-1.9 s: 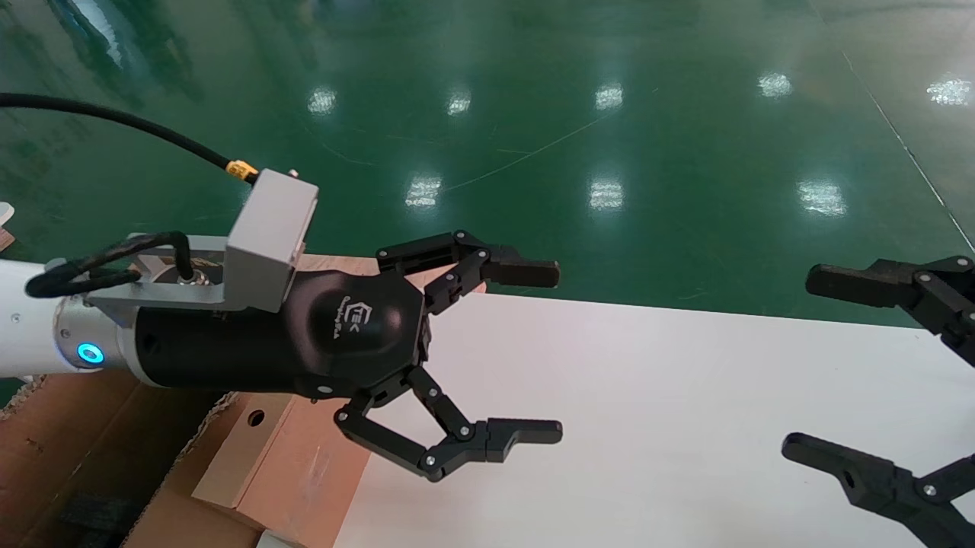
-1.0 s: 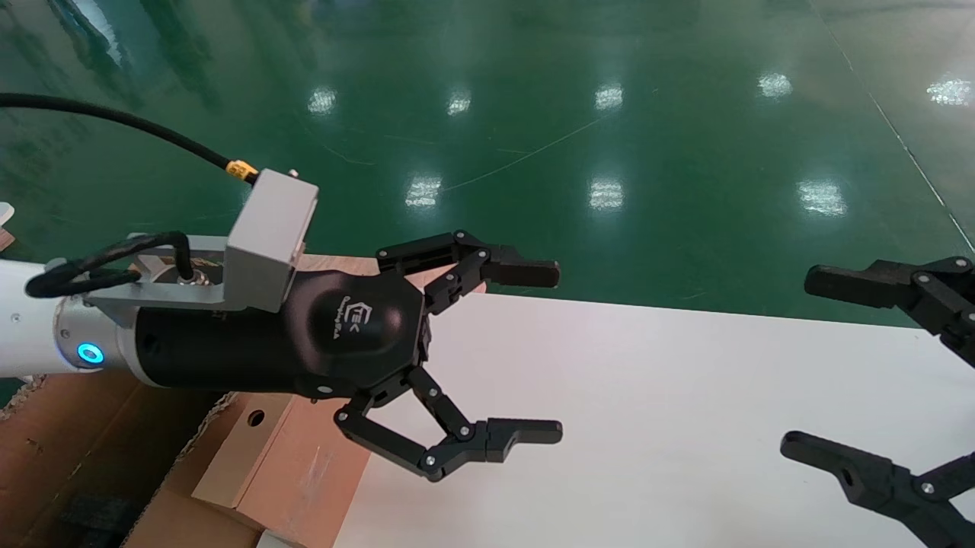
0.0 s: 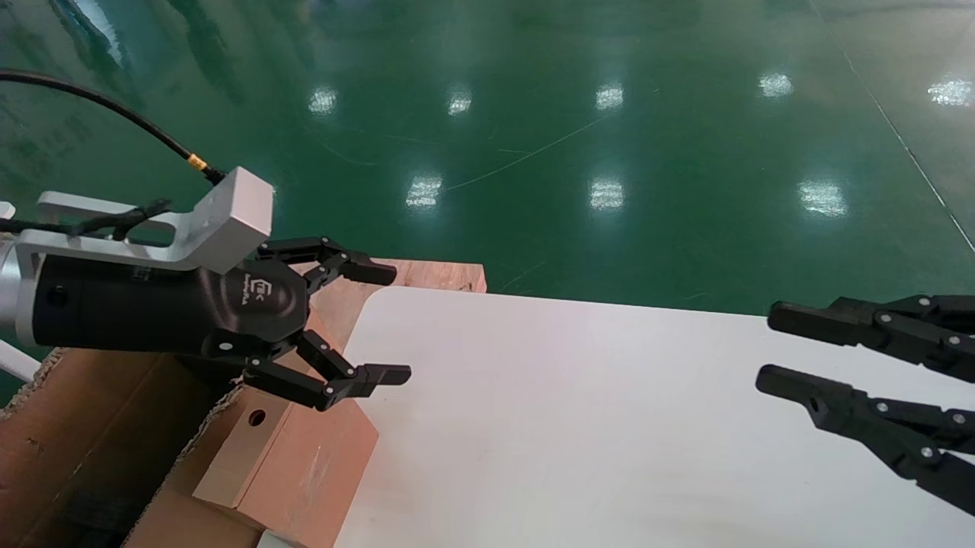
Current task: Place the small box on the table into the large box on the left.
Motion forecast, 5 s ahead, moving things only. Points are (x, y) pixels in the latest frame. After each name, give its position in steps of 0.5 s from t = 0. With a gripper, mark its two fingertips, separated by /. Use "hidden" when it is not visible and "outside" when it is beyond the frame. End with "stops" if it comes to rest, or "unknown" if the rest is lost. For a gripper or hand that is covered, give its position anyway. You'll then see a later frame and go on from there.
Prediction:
robot's left gripper: (426, 359)/(420, 271) (429, 334)/(421, 252) (385, 327)/(365, 267) (360, 342)/(337, 290) (366, 359)/(340, 309) (342, 344)/(311, 296) (335, 386)/(298, 343) (332, 419)/(294, 377) (325, 432)/(288, 392) stops
robot's right gripper: (970, 438)/outside (965, 403)/(969, 381) stops

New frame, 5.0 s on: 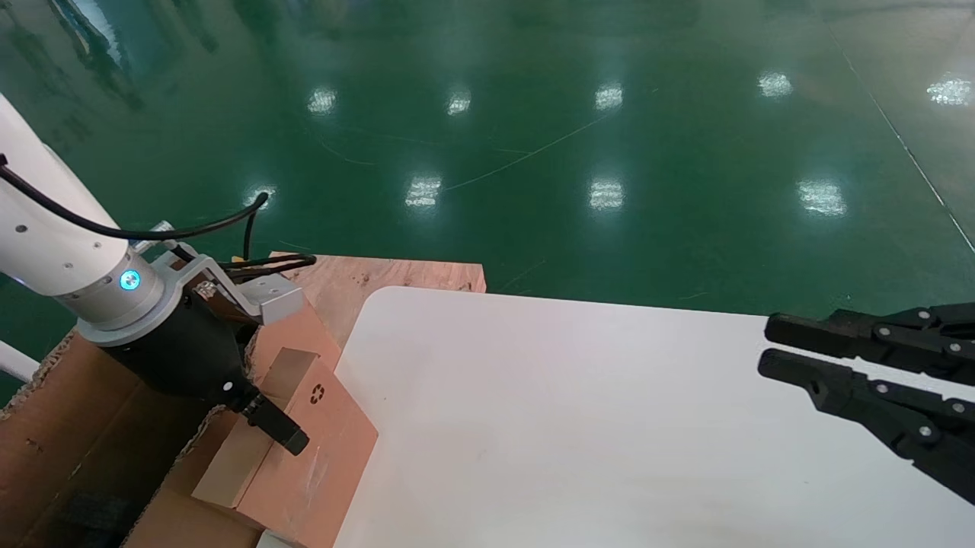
small brown cardboard box: (288, 452) (285, 450) (251, 405) (169, 293) (88, 182) (83, 243) (97, 338) (109, 377) (115, 399) (87, 413) (66, 427)
robot's left gripper: (320, 436)/(283, 396) (319, 433)/(289, 400) (329, 382)/(313, 366) (304, 197)/(294, 187) (127, 133)/(114, 122) (90, 228)/(80, 221) (122, 309)/(113, 304) (124, 347)/(116, 343) (146, 364)/(138, 360) (116, 379)/(108, 375) (82, 401)/(73, 398)
robot's right gripper: (966, 401)/(969, 382) (970, 433)/outside outside outside stops

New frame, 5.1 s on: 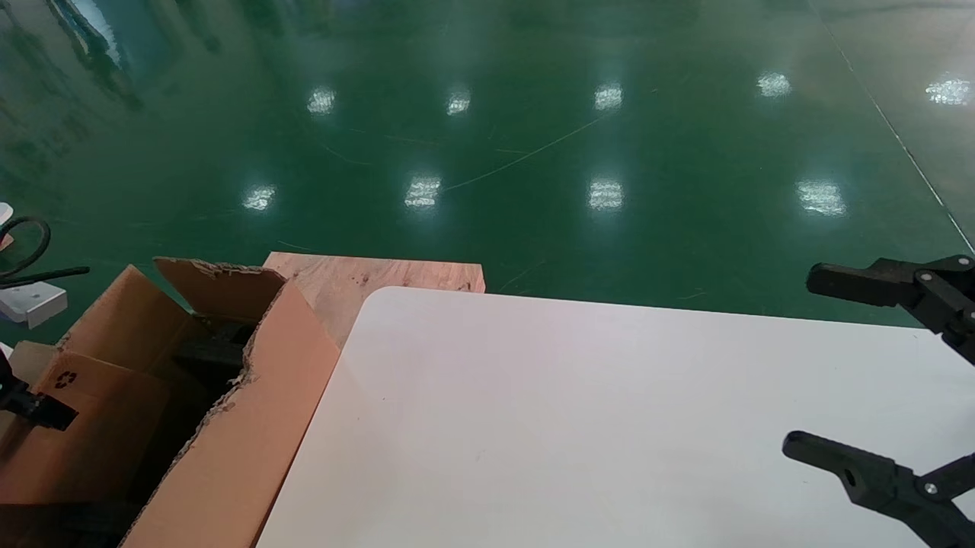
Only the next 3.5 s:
small brown cardboard box: (62, 431) (57, 442) (99, 434) (178, 444) (188, 447) stops
robot's left gripper: (76, 407)/(68, 404) (66, 420)/(55, 416) (74, 421)/(47, 410) (119, 397)/(76, 371) (266, 320)/(235, 274) (377, 279)/(353, 224) (447, 319)/(428, 261) (542, 393)/(530, 321)

